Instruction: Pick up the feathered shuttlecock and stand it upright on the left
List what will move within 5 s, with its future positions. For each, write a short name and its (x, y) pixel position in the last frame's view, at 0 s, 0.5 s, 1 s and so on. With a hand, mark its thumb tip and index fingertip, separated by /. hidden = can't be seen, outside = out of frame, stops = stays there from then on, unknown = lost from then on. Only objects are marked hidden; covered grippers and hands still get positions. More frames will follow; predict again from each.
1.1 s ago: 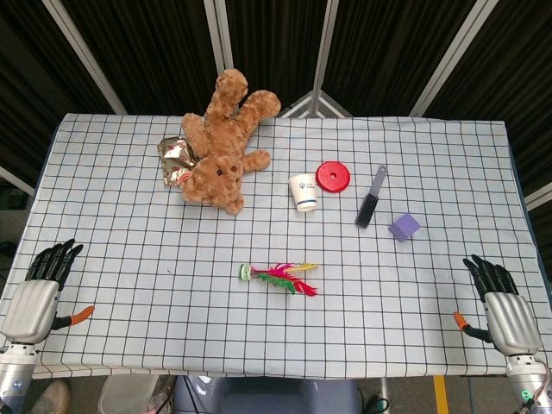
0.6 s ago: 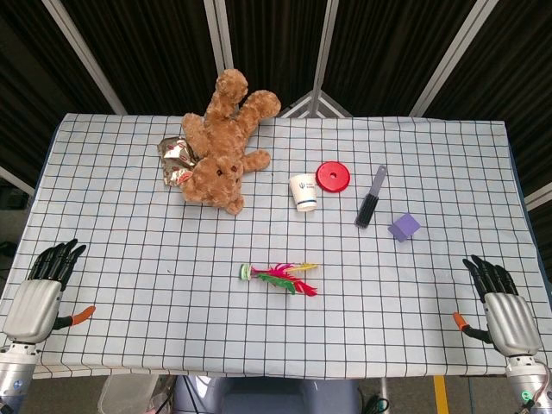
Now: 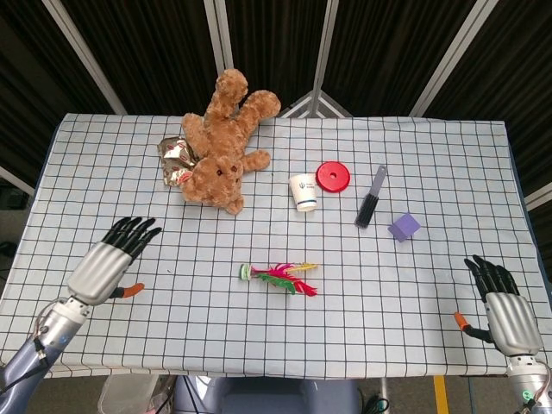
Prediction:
feathered shuttlecock: (279, 278) (279, 278) (279, 278) (279, 278) (279, 279) (277, 279) (260, 262) (225, 253) (202, 253) (190, 256) (177, 263)
left robot hand: (143, 285)/(161, 229) (216, 280)/(232, 253) (264, 286)/(276, 268) (283, 288)/(293, 274) (291, 286)/(295, 282) (286, 282)/(289, 278) (257, 263)/(260, 260) (217, 254)/(219, 250) (193, 254)/(195, 250) (178, 256)/(180, 253) (166, 268)/(173, 245)
right robot hand: (456, 313)/(466, 260) (459, 313)/(470, 260) (461, 313)/(474, 259) (461, 312)/(474, 259) (461, 311)/(474, 258) (464, 312)/(478, 259) (464, 313)/(477, 260) (460, 314)/(473, 260) stops

